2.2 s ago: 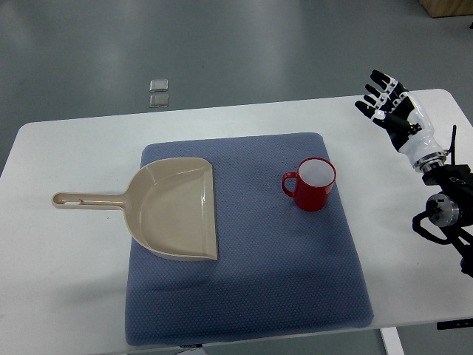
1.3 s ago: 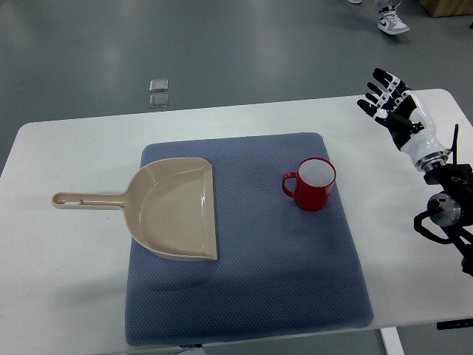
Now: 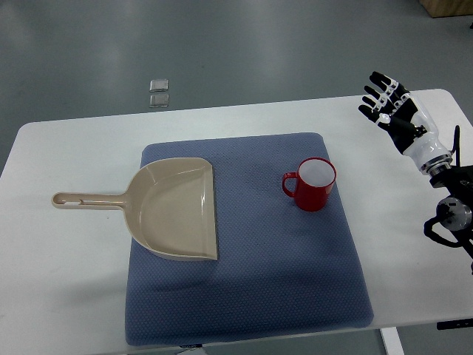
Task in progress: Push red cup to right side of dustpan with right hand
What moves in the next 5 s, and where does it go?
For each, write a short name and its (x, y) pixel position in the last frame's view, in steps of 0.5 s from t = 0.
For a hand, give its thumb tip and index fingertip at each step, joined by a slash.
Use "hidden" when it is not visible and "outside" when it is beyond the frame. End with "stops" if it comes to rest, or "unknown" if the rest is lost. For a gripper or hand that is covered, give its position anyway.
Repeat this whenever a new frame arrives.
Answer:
red cup: (312, 184) (312, 184) (312, 184) (312, 184) (312, 184) (312, 184) (312, 184) (312, 184) (309, 185) (305, 186) (296, 189)
right robot hand: (361, 108)/(372, 73) (352, 133)/(359, 98) (343, 159)/(346, 123) (339, 173)/(338, 137) (337, 181)/(334, 144) (331, 184)/(327, 146) (322, 191)/(316, 151) (313, 192)/(309, 152) (305, 192)/(304, 152) (298, 192)/(298, 152) (287, 195)/(287, 156)

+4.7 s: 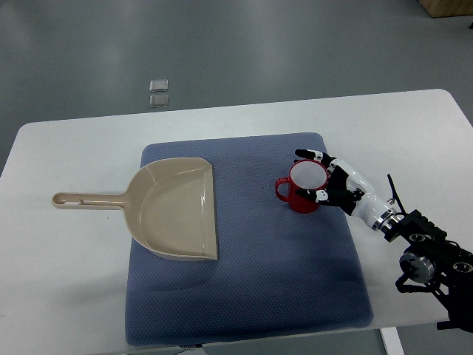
red cup: (304, 186) (291, 191) (276, 196) (259, 201) (252, 204) (246, 207) (244, 207) (243, 206) (237, 210) (229, 217) (227, 219)
right robot hand: (296, 192)/(296, 152) (281, 197)/(282, 158) (265, 202)/(267, 163) (248, 208)/(251, 168) (241, 213)/(244, 173) (234, 219)/(237, 177) (233, 217)/(235, 175) (231, 214)/(234, 172) (226, 220)/(227, 176) (219, 227)/(218, 182) (217, 230)/(216, 185)

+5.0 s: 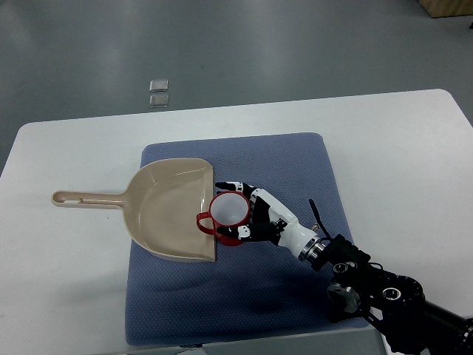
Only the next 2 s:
right robot hand: (217, 230)/(216, 185) (211, 228)/(209, 181) (217, 225)/(214, 180) (236, 217)/(234, 173) (251, 202)/(251, 160)

